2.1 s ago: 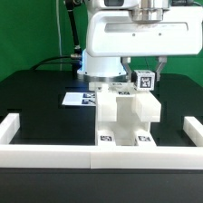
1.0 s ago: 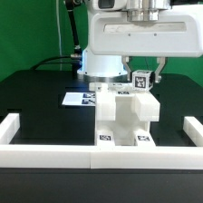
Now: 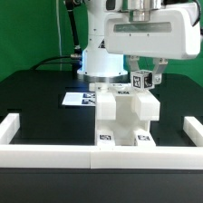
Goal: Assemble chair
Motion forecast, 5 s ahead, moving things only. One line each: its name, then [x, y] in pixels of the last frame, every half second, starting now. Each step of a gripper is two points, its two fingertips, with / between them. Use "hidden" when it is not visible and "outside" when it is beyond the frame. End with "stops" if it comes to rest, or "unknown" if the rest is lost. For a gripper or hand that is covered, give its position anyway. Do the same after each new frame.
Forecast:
white cube nut with markers: [142, 80] [143, 82] [143, 82] [143, 82] [143, 82] [144, 82] [144, 82] [143, 82] [144, 82] [146, 82] [148, 82]
white chair assembly: [124, 114] [124, 115] [124, 115] [124, 115] [124, 115] [124, 115] [125, 115] [126, 115] [127, 115] [128, 115] [129, 114]
gripper: [139, 81]/[151, 83] [130, 80]/[160, 84] [126, 81]/[162, 83] [126, 81]/[162, 80] [125, 80]/[161, 79] [135, 80]/[151, 79] [135, 79]/[151, 79] [135, 79]/[151, 80] [137, 79]/[150, 80] [140, 78]/[149, 81] [144, 78]/[150, 81]

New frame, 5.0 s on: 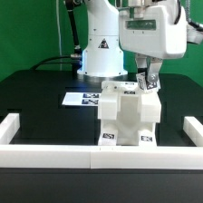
gripper: [144, 78]/[150, 81] [139, 78]/[157, 83] [134, 79]/[163, 83] [132, 80]/[167, 82] [130, 81]/[167, 81] [132, 82]/[163, 80] [139, 81]/[155, 81] [140, 81]/[156, 81] [141, 80]/[155, 82] [142, 80]/[155, 82] [145, 80]/[154, 82]

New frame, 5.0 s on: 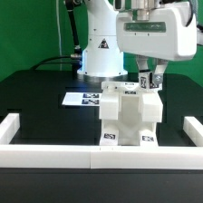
white chair assembly: [130, 114] [131, 114] [132, 115] [132, 115] [132, 115] [132, 115] [132, 114] [132, 114] [132, 114] [132, 114] [134, 114]
gripper: [145, 80]/[154, 82] [149, 80]/[154, 83] [145, 77]/[162, 83] [139, 78]/[169, 82] [137, 80]/[172, 82] [135, 81]/[172, 80] [145, 81]/[161, 81] [145, 81]/[162, 81] [146, 80]/[162, 81] [148, 80]/[161, 82] [152, 79]/[160, 82]

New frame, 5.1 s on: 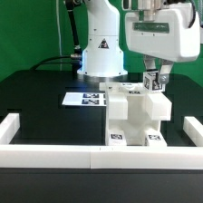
white cube nut with markers: [154, 82] [155, 82] [157, 83] [157, 83] [157, 83] [157, 83] [157, 83] [158, 83] [158, 83] [158, 82] [160, 83]
white chair assembly: [135, 114] [137, 114] [139, 114] [139, 114] [139, 114] [139, 114] [139, 114] [139, 114] [139, 114] [140, 114] [142, 114]
gripper: [153, 79]/[160, 82] [157, 79]/[161, 83] [157, 78]/[162, 84] [151, 78]/[169, 85] [145, 79]/[174, 84] [142, 81]/[177, 83] [140, 82]/[177, 82] [149, 82]/[167, 82] [150, 82]/[166, 82] [152, 81]/[166, 83] [154, 81]/[165, 83]

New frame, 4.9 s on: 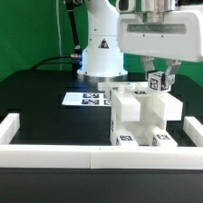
white cube nut with markers: [159, 82] [162, 83] [164, 83] [165, 83] stops
white chair assembly: [141, 114] [144, 114] [146, 114] [147, 114] stops
gripper: [154, 81]/[165, 83] [157, 80]/[165, 83] [162, 80]/[165, 84] [166, 80]/[165, 84] [164, 79]/[167, 86] [157, 79]/[174, 86] [152, 80]/[181, 84] [149, 81]/[183, 83] [158, 82]/[173, 83] [159, 82]/[173, 83] [160, 81]/[172, 83]

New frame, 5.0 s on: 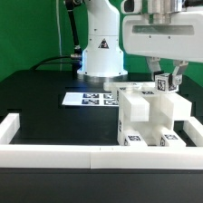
white cube nut with markers: [167, 83] [167, 84] [169, 84] [170, 84] [172, 84] [172, 84] [172, 84] [172, 84] [172, 84] [171, 84] [169, 84]
white chair assembly: [148, 115] [149, 115] [150, 115] [152, 115] stops
gripper: [160, 81]/[172, 83] [162, 81]/[171, 84] [165, 81]/[170, 84] [170, 81]/[170, 84] [172, 80]/[170, 85] [167, 78]/[176, 87] [161, 78]/[184, 85] [157, 79]/[188, 83] [154, 81]/[190, 82] [162, 81]/[179, 81] [163, 81]/[178, 82]

